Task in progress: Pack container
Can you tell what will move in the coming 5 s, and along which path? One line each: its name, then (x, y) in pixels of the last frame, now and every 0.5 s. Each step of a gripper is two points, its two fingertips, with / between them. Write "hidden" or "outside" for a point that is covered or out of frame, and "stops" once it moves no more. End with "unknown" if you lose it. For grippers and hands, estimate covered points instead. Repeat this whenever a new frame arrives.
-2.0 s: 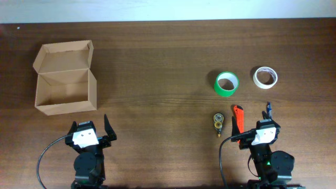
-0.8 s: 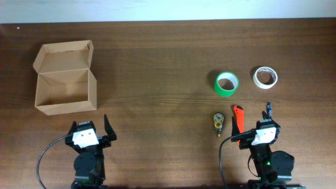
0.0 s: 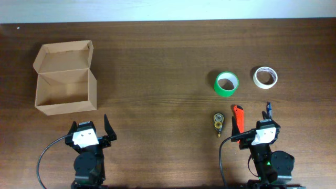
open cardboard box: (65, 78) (65, 78) (65, 78) (65, 78) (65, 78) (65, 78) (65, 78) (65, 78) (65, 78) (76, 69) (126, 34)
robot's left gripper: (76, 123)/(104, 116) (76, 123)/(104, 116) (76, 122)/(104, 114) (43, 83)/(78, 73) (35, 68)/(68, 59) (49, 78)/(79, 73) (62, 90)/(86, 86) (80, 92)/(99, 90) (92, 94)/(92, 94) (100, 92)/(100, 92) (153, 53)/(153, 53)
robot's right gripper: (234, 117)/(262, 112) (234, 117)/(262, 112) (234, 116)/(263, 111) (241, 97)/(269, 94) (261, 63)/(291, 64) (275, 71)/(304, 79) (276, 78)/(303, 89) (271, 76)/(296, 87) stops

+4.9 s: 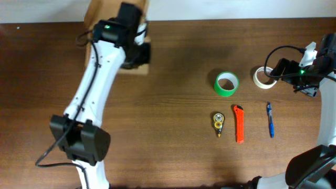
open cardboard box: (117, 33) (163, 40) (185, 61) (188, 64) (186, 57) (184, 58) stops
robot's left gripper: (144, 58)/(144, 58) (188, 68)/(188, 68) (203, 96)/(203, 96) (203, 96)/(203, 96) (201, 86)/(201, 86) (191, 79)/(199, 82) (188, 54)/(203, 59) (87, 8)/(107, 7) (27, 47)/(57, 38) (30, 56)/(60, 47) (30, 55)/(60, 46)
robot's right gripper: (271, 74)/(295, 85) (270, 74)/(294, 86) (259, 73)/(283, 82) (258, 73)/(282, 82) (258, 73)/(283, 82) (259, 73)/(284, 82) (260, 72)/(284, 81) (259, 79)/(282, 86) (243, 83)/(258, 86) (233, 83)/(247, 86) (232, 85)/(242, 87)

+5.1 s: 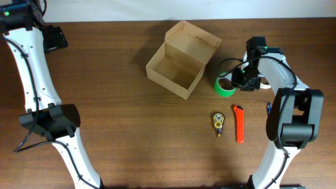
green tape roll: (226, 84) (233, 63) (228, 41) (177, 51) (171, 61) (169, 59) (169, 61) (169, 63) (170, 63) stops
robot's right gripper: (233, 87)/(240, 89) (237, 85)/(237, 85) (243, 31)/(243, 31) (186, 47)/(186, 47) (179, 55)/(179, 55) (176, 53)/(176, 53) (175, 55)/(175, 55) (176, 60)/(177, 59) (176, 63)/(178, 61) (174, 65)/(182, 60) (192, 34)/(206, 26)

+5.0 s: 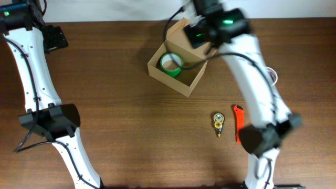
white tape roll: (265, 77) (265, 77) (265, 77) (263, 78) (261, 78) (263, 58) (246, 32) (195, 46) (174, 50) (172, 52) (172, 56)
robot's right gripper: (192, 34)/(206, 26) (275, 62)/(292, 63) (270, 80)/(284, 84) (265, 77)/(278, 82) (269, 83)/(269, 83) (273, 64)/(273, 64) (239, 14)/(240, 14) (182, 41)/(183, 40) (181, 44)/(181, 44) (181, 55)/(182, 55) (180, 57)/(180, 57)

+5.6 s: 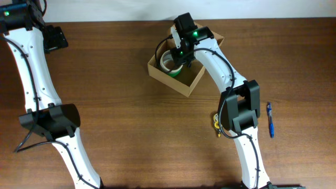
robot's right gripper: (179, 59)/(181, 58) (175, 58)/(184, 55) (184, 29)/(195, 24) (245, 46)/(261, 43) (225, 115)/(239, 116) (218, 115)/(230, 118) (218, 121)/(230, 123) (216, 122)/(230, 123) (209, 125)/(224, 125) (205, 123)/(220, 123) (209, 119)/(222, 120)

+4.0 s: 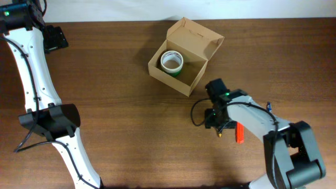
yellow correction tape dispenser: (218, 124) (218, 124) (217, 124) (216, 124) (217, 100) (215, 74) (202, 62) (187, 70) (187, 71) (189, 74) (192, 77)
robot's right gripper: (209, 125)/(224, 125) (205, 123)/(220, 123) (209, 119)/(222, 120) (213, 119)/(219, 120) (213, 106)/(220, 106) (213, 54)/(221, 54) (201, 49)/(208, 54) (186, 62)/(192, 66) (186, 63)/(191, 67) (189, 68)/(195, 73) (191, 72)/(197, 75)

